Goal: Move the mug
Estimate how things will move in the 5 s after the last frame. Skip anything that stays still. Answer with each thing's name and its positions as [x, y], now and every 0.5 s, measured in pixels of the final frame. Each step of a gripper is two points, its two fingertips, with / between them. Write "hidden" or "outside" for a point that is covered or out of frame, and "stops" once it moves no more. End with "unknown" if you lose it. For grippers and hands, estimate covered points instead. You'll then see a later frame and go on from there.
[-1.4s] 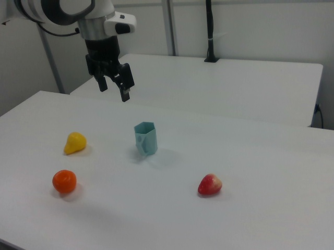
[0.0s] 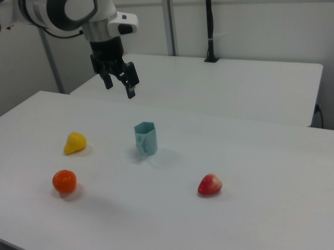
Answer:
teal hexagonal mug: [146, 139] [146, 139] [146, 139] [146, 139] [146, 139] [146, 139] [146, 139] [146, 139] [147, 138] [151, 138] [147, 131]
gripper: [132, 97]/[112, 89] [133, 101]/[114, 93] [130, 108]/[111, 100] [130, 109]/[111, 102] [131, 122]/[112, 114] [137, 137]/[119, 131] [146, 146]/[131, 141] [147, 149]/[135, 145] [147, 149]/[139, 147] stops

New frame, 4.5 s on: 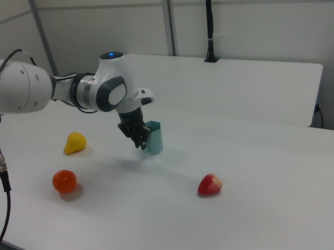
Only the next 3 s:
teal hexagonal mug: [151, 137] [146, 131] [141, 124] [126, 128] [105, 138] [88, 146] [86, 146]
gripper: [145, 148]/[141, 147] [145, 147]/[141, 146] [143, 134]/[138, 133] [104, 135]/[99, 134] [84, 147]/[79, 146] [81, 155]/[76, 155] [83, 157]/[72, 156]

